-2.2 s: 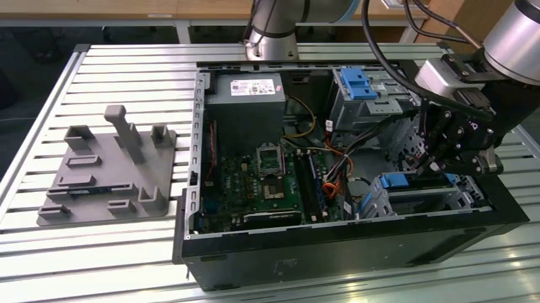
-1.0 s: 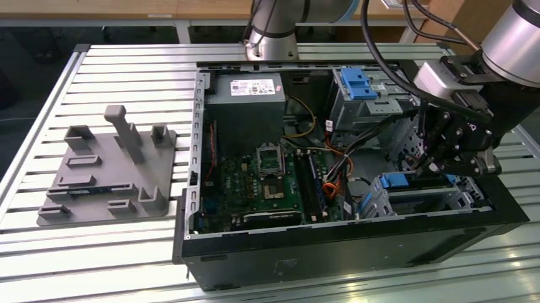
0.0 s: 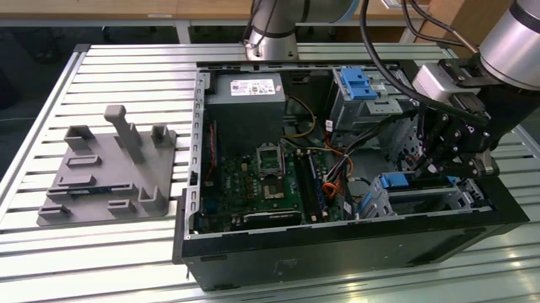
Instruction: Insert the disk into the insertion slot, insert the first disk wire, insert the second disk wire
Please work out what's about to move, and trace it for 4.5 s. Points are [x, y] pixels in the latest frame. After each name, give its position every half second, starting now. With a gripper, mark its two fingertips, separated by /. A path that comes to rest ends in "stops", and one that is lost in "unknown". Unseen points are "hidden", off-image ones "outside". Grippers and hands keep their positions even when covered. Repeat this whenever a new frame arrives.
gripper: [418, 174]/[420, 176] [417, 174]/[419, 177] [417, 175]/[418, 178] [416, 174]/[419, 179] [420, 161]/[429, 175] [428, 151]/[437, 165] [437, 140]/[447, 154] [446, 130]/[454, 142] [450, 135]/[450, 136] [450, 135]/[450, 136]

